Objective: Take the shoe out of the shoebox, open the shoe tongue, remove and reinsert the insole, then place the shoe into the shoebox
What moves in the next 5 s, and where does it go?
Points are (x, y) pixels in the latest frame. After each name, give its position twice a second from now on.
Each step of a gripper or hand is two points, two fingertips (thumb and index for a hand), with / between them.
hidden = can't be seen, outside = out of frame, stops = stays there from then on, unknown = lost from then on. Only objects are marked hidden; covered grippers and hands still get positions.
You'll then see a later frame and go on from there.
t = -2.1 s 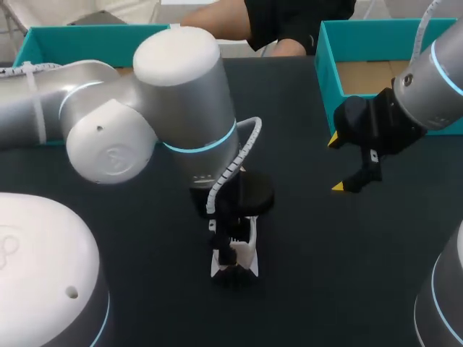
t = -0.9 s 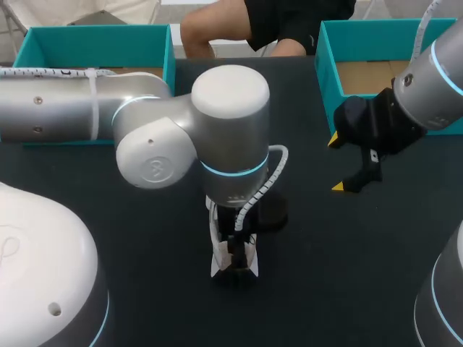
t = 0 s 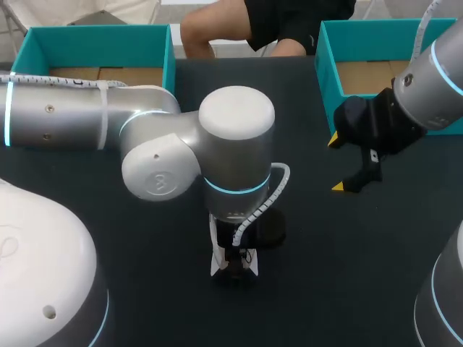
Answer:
beige and white sneaker: (233, 220) (228, 215) (225, 171) (226, 146) (202, 123) (143, 92) (95, 66) (92, 64) (74, 49) (48, 24) (28, 4)
robot's left gripper: (235, 263)/(235, 278) (228, 269)/(228, 275) (221, 222)/(220, 228) (218, 198)/(217, 203) (184, 172)/(182, 176) (119, 127)/(116, 130) (62, 99)/(58, 101) (61, 98)/(58, 101) (46, 84)/(42, 87) (5, 54)/(2, 57) (7, 33)/(4, 36)

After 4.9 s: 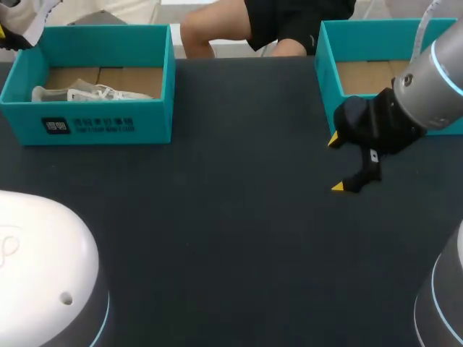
beige and white sneaker: (26, 4) (35, 1) (30, 1) (33, 0) (52, 1) (69, 11) (85, 34) (91, 46) (97, 59) (101, 68) (101, 72)
robot's left gripper: (3, 36)/(0, 39) (15, 29)/(12, 32) (6, 22)/(2, 25) outside outside (3, 11)/outside (24, 31)/(17, 30) (28, 51)/(22, 50) (39, 59)/(34, 58) (48, 70)/(43, 69) (57, 70)/(36, 67)

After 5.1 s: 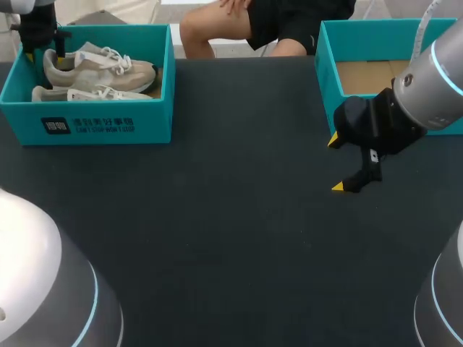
white sneaker with black logo: (91, 105) (91, 105) (91, 105) (91, 105) (91, 105) (91, 105) (90, 102) (83, 88) (76, 68) (71, 50) (80, 46)
robot's left gripper: (58, 65)/(36, 63) (59, 54)/(38, 54) (55, 67)/(35, 68) (43, 86)/(27, 86) (38, 98)/(21, 98) (43, 104)/(23, 104) (46, 115)/(31, 113) (34, 106)/(29, 105) (14, 70)/(8, 69) (5, 44)/outside (13, 45)/(7, 44)

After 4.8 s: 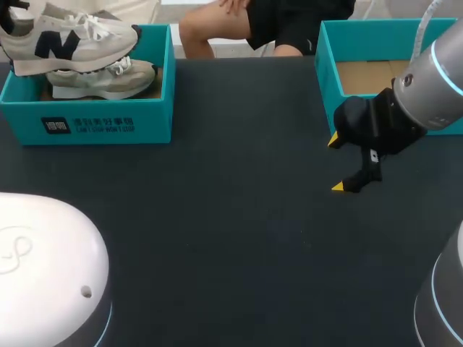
white sneaker with black logo: (69, 43) (97, 55) (127, 87) (166, 118) (195, 140) (219, 160) (242, 179) (258, 202) (258, 210) (259, 216) (258, 219)
robot's left gripper: (5, 45)/outside (24, 52)/(19, 51) (53, 86)/(47, 86) (94, 117)/(88, 116) (124, 135)/(118, 134) (127, 138)/(121, 136) (165, 167)/(159, 166) (183, 195)/(178, 194) (190, 206)/(185, 205) (198, 211)/(182, 208) (214, 191)/(174, 194)

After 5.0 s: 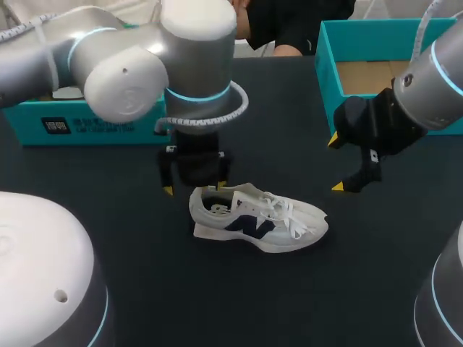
human hand: (245, 8)/(236, 15) (245, 8)/(236, 15) (245, 8)/(236, 15) (245, 8)/(236, 15) (245, 8)/(236, 15) (246, 8)/(237, 15) (246, 8)/(238, 14) (247, 7)/(239, 13) (248, 5)/(243, 10) stops
robot's left gripper: (214, 191)/(174, 194) (192, 176)/(153, 192) (182, 167)/(149, 193) (170, 164)/(148, 196) (159, 167)/(147, 203) (163, 179)/(155, 215) (181, 187)/(173, 221) (198, 193)/(192, 225) (208, 200)/(202, 231) (213, 204)/(209, 230) (213, 205)/(212, 231)

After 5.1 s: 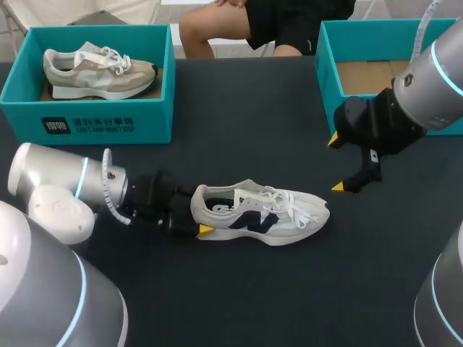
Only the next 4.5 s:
robot's right gripper: (336, 192)/(333, 153) (329, 187)/(333, 150) (291, 178)/(316, 149) (281, 174)/(318, 158) (255, 186)/(295, 179) (234, 203)/(274, 200) (223, 203)/(261, 199) (237, 210)/(275, 203) (255, 201)/(275, 196) (258, 194)/(259, 193)

